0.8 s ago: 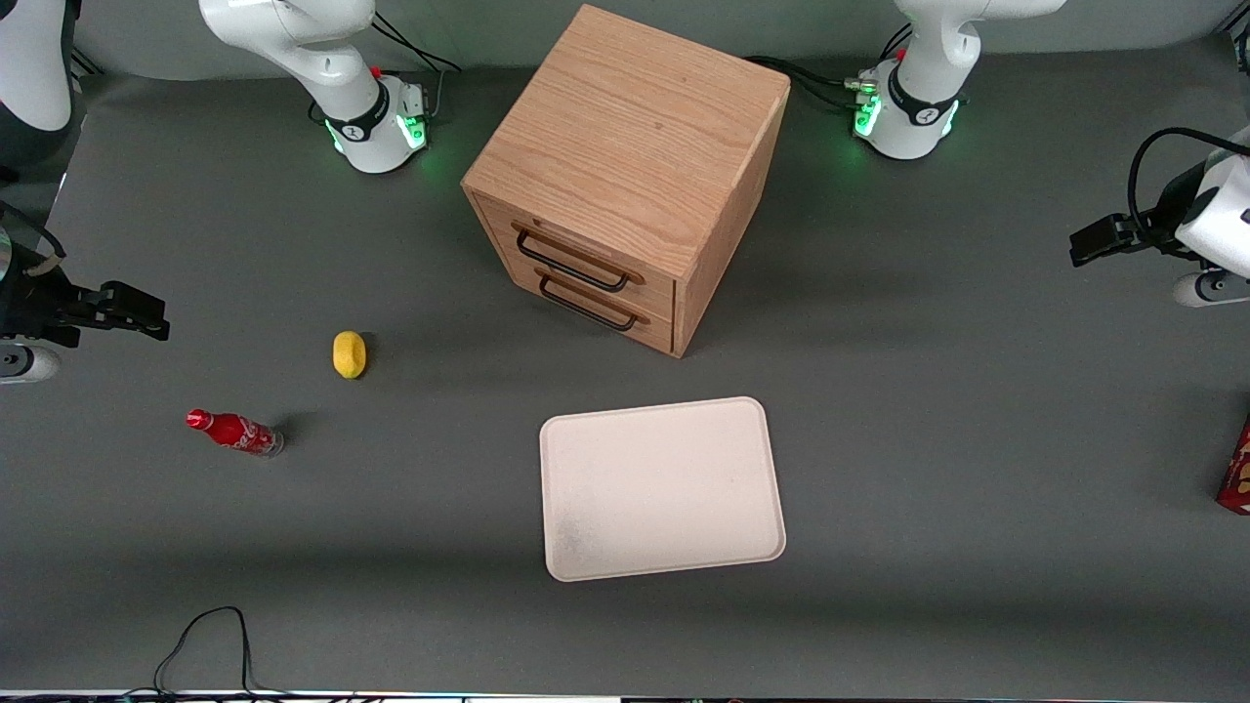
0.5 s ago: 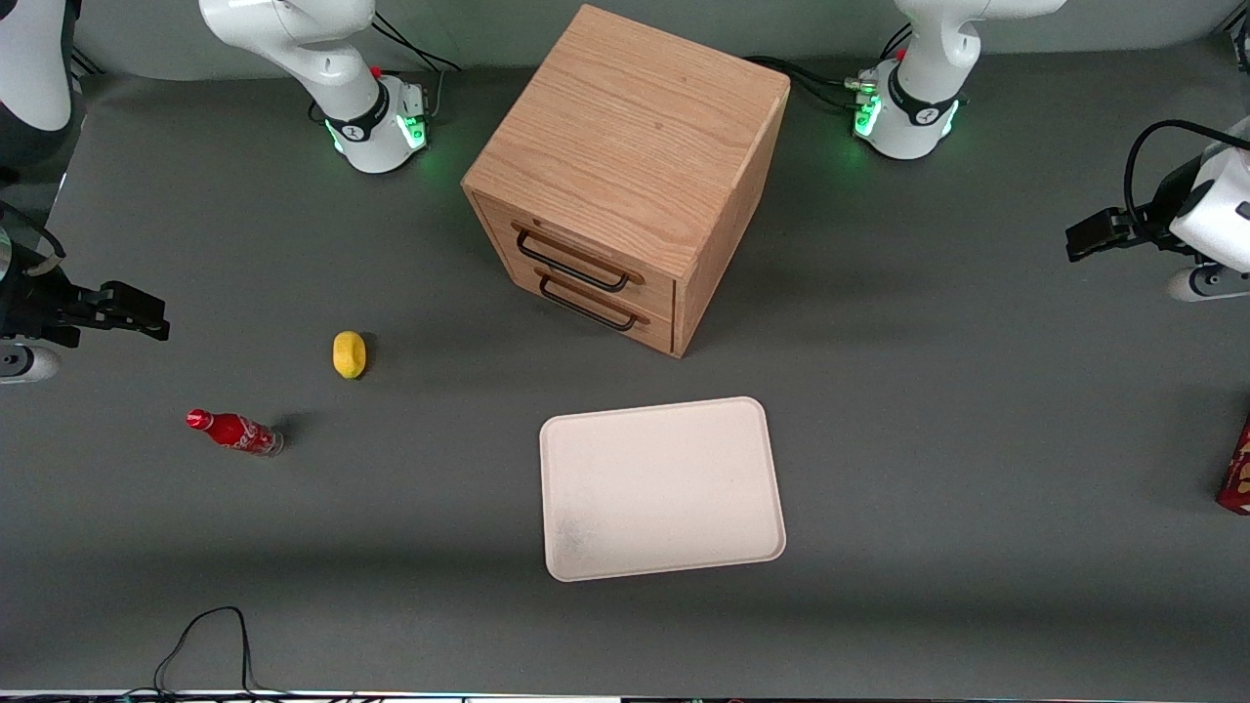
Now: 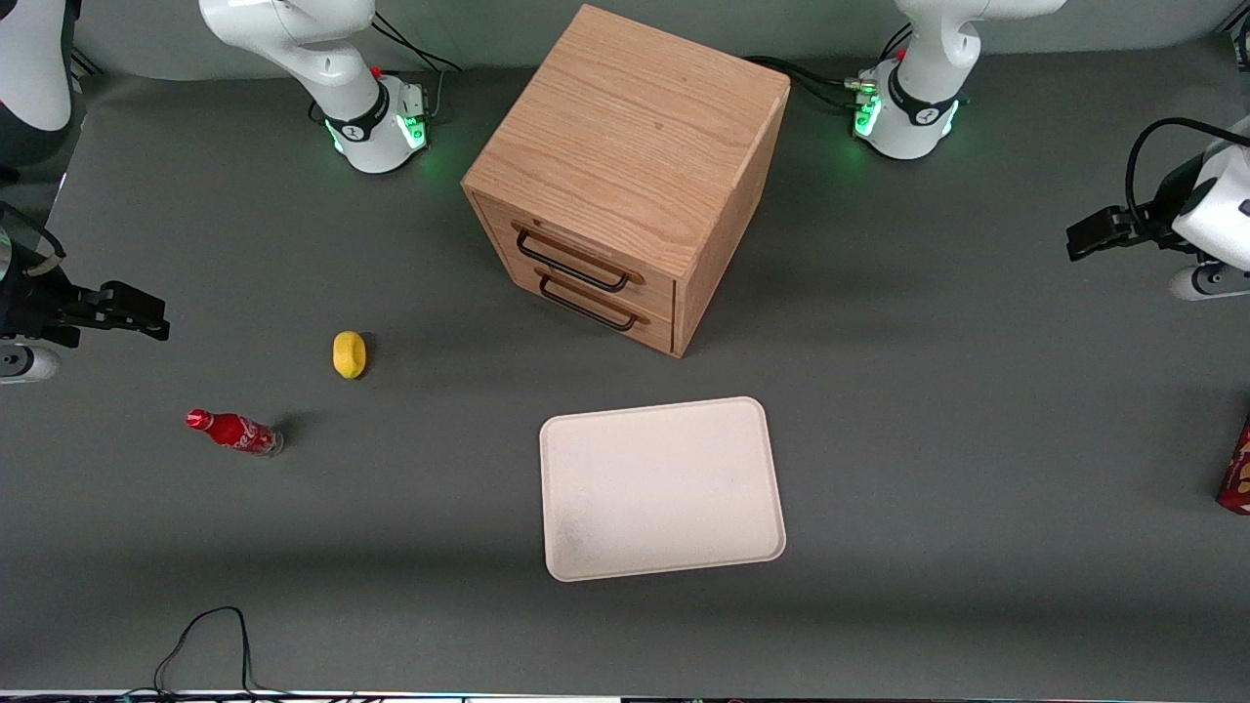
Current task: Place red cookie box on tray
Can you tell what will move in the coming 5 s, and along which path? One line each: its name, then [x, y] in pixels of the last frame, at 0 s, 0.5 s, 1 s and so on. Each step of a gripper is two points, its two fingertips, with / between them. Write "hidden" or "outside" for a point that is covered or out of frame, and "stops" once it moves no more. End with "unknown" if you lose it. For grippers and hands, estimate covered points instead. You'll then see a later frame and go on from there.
gripper: [1072, 254]/[1155, 243] [1081, 254]/[1165, 242] [1139, 250]/[1223, 236] outside outside outside outside outside outside outside outside

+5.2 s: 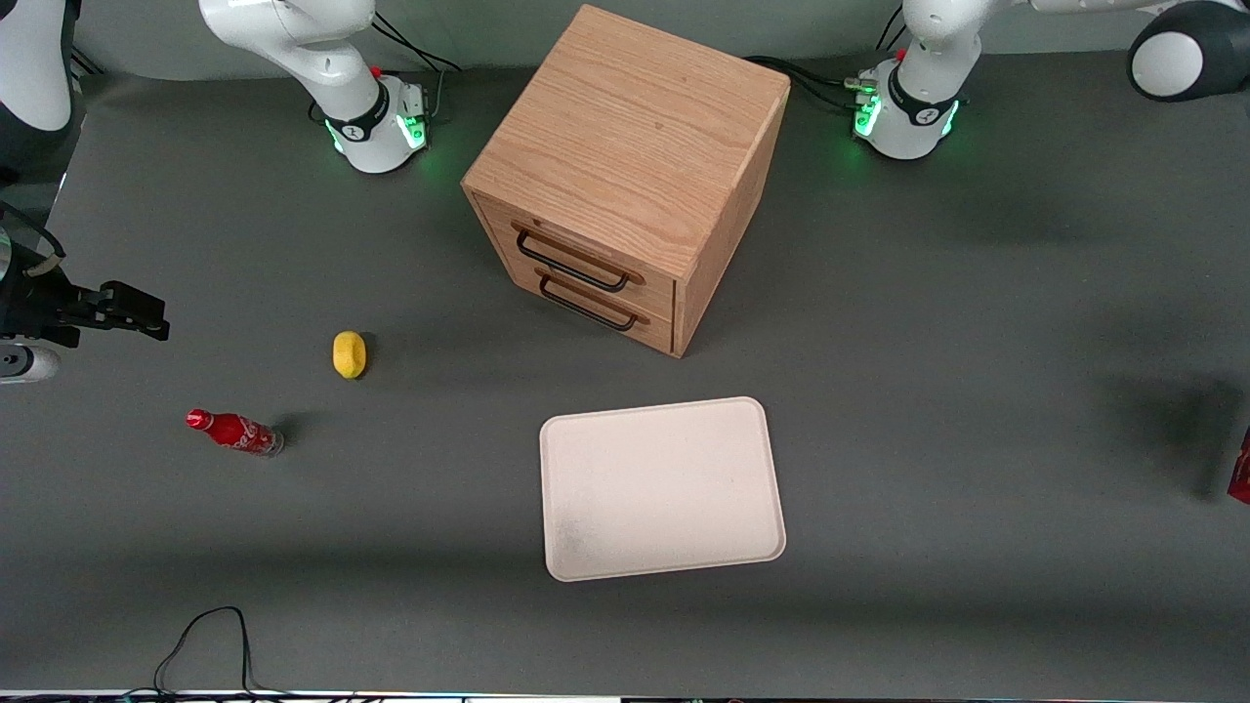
red cookie box: [1248, 461] hidden [1204, 329] [988, 353] [821, 382] [793, 425] [766, 469] [752, 489] stops
gripper: outside outside outside [1009, 318]/[1011, 318] [793, 393]/[795, 392] [756, 471]/[758, 471] [752, 489]/[753, 488] [751, 491]/[753, 491] [751, 491]/[754, 491] [733, 496]/[778, 487] [736, 499]/[792, 487]

